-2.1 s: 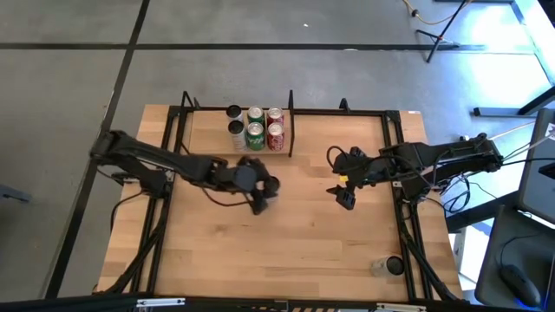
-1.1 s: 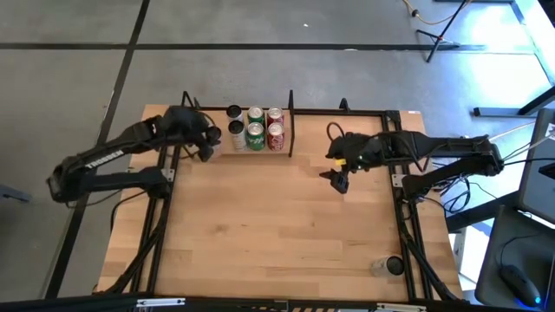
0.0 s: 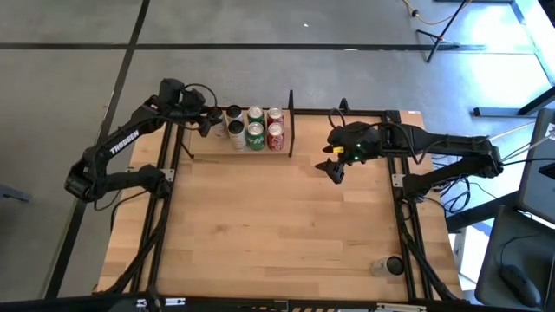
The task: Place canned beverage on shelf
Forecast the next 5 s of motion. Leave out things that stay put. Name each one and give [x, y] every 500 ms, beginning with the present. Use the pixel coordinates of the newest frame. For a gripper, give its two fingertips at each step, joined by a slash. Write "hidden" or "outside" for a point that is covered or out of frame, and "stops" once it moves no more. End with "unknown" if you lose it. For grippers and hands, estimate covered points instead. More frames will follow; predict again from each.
robot's left gripper: [215, 111]/[221, 119] [215, 104]/[222, 115] [216, 102]/[223, 114] [204, 136]/[214, 141] [210, 130]/[219, 135] [208, 124]/[217, 129] [214, 124]/[222, 131] [232, 137]/[236, 146] [254, 170]/[257, 181] [259, 180]/[262, 191] [259, 178]/[262, 189]
robot's right gripper: [316, 165]/[323, 151] [316, 166]/[323, 151] [317, 168]/[324, 153] [317, 168]/[323, 153] [317, 168]/[323, 153] [317, 168]/[323, 152] [318, 168]/[323, 152] [330, 202]/[329, 184] [372, 252]/[373, 235] [397, 276]/[401, 258] [392, 270]/[396, 250]

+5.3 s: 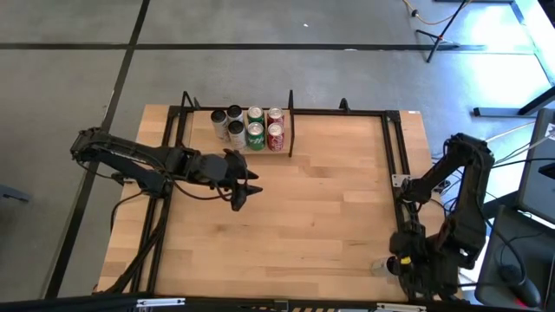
white can with black lid: [388, 267] [388, 267] [388, 267] [363, 247] [321, 214] hidden hidden hidden hidden hidden [271, 226]
robot's left gripper: [259, 178]/[262, 189] [259, 177]/[262, 188] [259, 177]/[262, 188] [259, 177]/[262, 188] [234, 173]/[237, 185] [222, 172]/[225, 184] [222, 172]/[225, 183] [222, 176]/[223, 188] stops
robot's right gripper: [394, 271]/[396, 251] [393, 276]/[395, 255] [391, 275]/[392, 255] [387, 269]/[389, 255] [333, 217]/[337, 203] [289, 193]/[298, 183] [279, 196]/[289, 188] [278, 217]/[278, 204] [280, 231]/[272, 219] [274, 232]/[264, 210] [284, 242]/[280, 220]

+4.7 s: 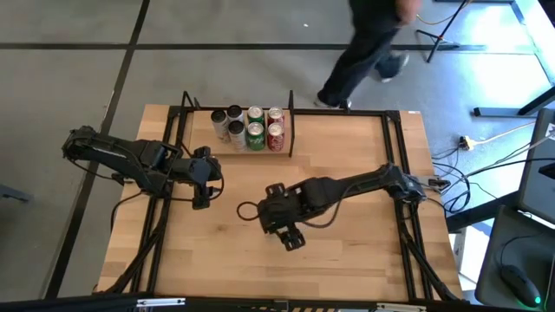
robot's left gripper: [222, 177]/[222, 190] [229, 174]/[229, 187] [247, 175]/[248, 187] [260, 190]/[260, 201] [269, 198]/[268, 209] [266, 212]/[263, 223] [267, 202]/[266, 214] [265, 215]/[262, 226] [264, 216]/[261, 227] [258, 214]/[255, 225] [255, 194]/[253, 206]
robot's right gripper: [277, 232]/[270, 211] [290, 252]/[288, 229] [279, 275]/[282, 253] [271, 268]/[275, 246] [269, 257]/[274, 237] [278, 249]/[281, 229] [277, 267]/[278, 246] [276, 253]/[279, 232] [277, 238]/[280, 219] [294, 235]/[296, 215] [327, 238]/[332, 218]

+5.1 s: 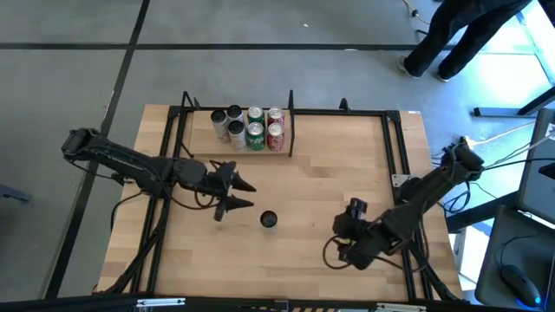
white can with black lid: [269, 223] [269, 223] [269, 223] [269, 223] [269, 223] [268, 221] [239, 193] [224, 163] [219, 145] [220, 141] [222, 138]
robot's left gripper: [256, 192]/[254, 204] [263, 182]/[261, 206] [269, 194]/[265, 217] [272, 205]/[270, 230] [273, 208]/[272, 231] [271, 215]/[270, 229] [244, 187]/[246, 201] [210, 144]/[217, 155] [214, 136]/[221, 146] [218, 132]/[223, 141] [217, 127]/[223, 136]

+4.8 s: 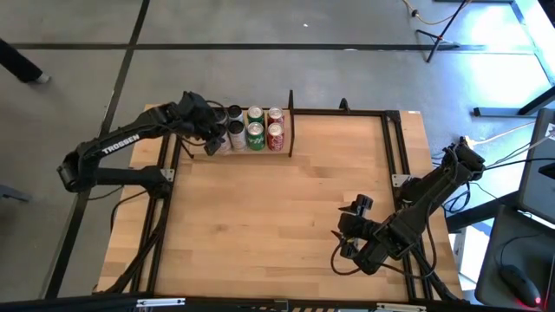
robot's left gripper: [218, 130]/[223, 139] [216, 126]/[223, 136] [216, 125]/[223, 136] [216, 121]/[223, 132] [216, 121]/[223, 132] [215, 119]/[225, 133] [214, 122]/[225, 132] [223, 142]/[224, 151] [217, 144]/[217, 145] [223, 150]/[223, 151] [227, 167]/[227, 168]
robot's right gripper: [332, 229]/[338, 210] [332, 229]/[339, 209] [331, 228]/[339, 209] [330, 228]/[338, 209] [330, 228]/[338, 208] [330, 228]/[338, 209] [331, 232]/[340, 215] [327, 191]/[333, 179] [330, 158]/[330, 158] [343, 141]/[344, 140] [351, 146]/[352, 145]

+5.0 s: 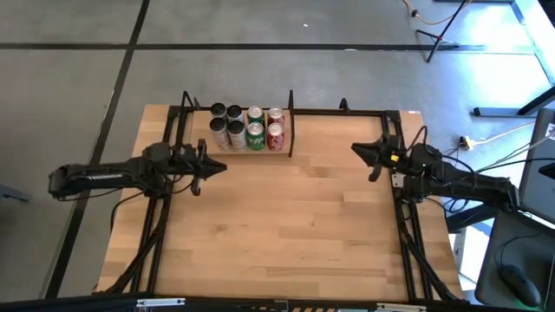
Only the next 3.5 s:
robot's right gripper: [351, 146]/[352, 145] [351, 158]/[351, 156] [350, 165]/[350, 163] stops

